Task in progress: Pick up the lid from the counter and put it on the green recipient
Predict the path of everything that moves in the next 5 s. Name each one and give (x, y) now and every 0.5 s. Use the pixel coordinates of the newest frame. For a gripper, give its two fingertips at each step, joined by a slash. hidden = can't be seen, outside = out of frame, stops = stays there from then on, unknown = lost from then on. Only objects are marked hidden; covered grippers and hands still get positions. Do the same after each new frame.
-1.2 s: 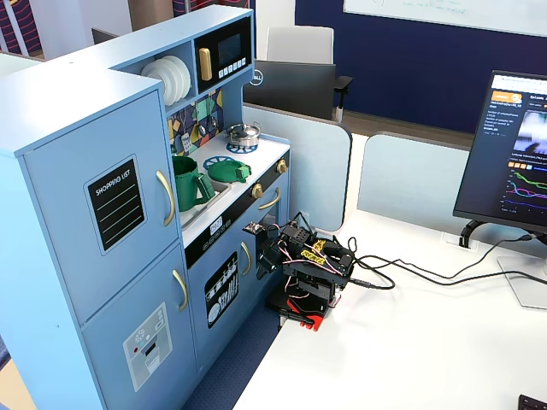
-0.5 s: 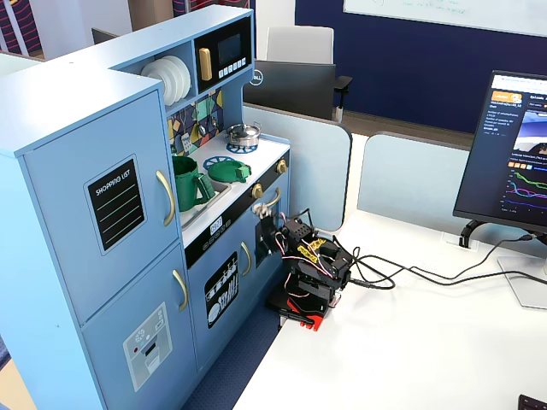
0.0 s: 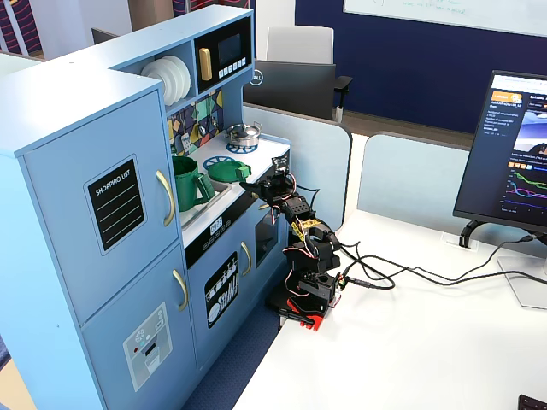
green lid: (228, 171) (228, 171) (228, 171) (221, 166) (203, 154) (187, 146) (181, 155) (181, 162) stops
black robot gripper: (240, 184)/(244, 183) (237, 180)/(243, 178) (233, 175)/(241, 172) (225, 167)/(234, 164) (210, 155)/(218, 151) (196, 146)/(204, 142) (190, 154)/(199, 149) (188, 161)/(197, 153) (181, 164)/(195, 152) (207, 173)/(222, 161) (242, 243)/(247, 235)

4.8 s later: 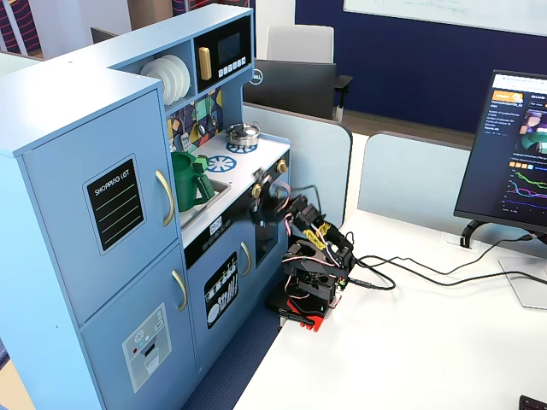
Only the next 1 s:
black robot gripper: (232, 220)/(240, 208) (256, 279)/(258, 275) (256, 281)/(259, 278)

